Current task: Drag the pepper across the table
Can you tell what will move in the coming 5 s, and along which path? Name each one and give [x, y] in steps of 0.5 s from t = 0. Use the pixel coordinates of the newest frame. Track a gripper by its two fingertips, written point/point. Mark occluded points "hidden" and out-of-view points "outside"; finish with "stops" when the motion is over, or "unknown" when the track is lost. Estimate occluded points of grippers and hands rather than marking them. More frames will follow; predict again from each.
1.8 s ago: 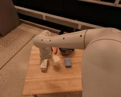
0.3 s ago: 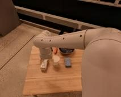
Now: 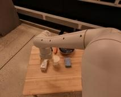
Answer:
robot's right gripper: [42, 64]/[53, 63] [42, 64]/[53, 63] [41, 60]/[53, 58] [41, 54]/[52, 51] [44, 51]/[55, 48] [45, 52]/[55, 49] [45, 50]/[55, 47] [47, 48]/[57, 47] [46, 49]/[55, 48] [47, 51]/[56, 50] [48, 52]/[57, 52]

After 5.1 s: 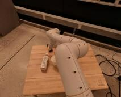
orange-red pepper: [56, 50] [56, 50] [56, 50] [56, 50] [56, 49] [55, 49] [51, 47] [48, 45] hidden hidden hidden
robot's right gripper: [49, 52]/[57, 52] [50, 52]/[59, 52] [51, 52]/[59, 52] [53, 52]/[57, 52] [55, 52]/[56, 51] [56, 49]/[56, 49] [54, 46]/[55, 46] [47, 44]/[47, 44] [41, 46]/[42, 46] [35, 49]/[35, 49] [29, 51]/[30, 51]

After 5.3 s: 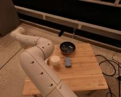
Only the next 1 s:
robot's right gripper: [29, 52]/[30, 50] [26, 54]/[33, 49] [25, 55]/[34, 48]

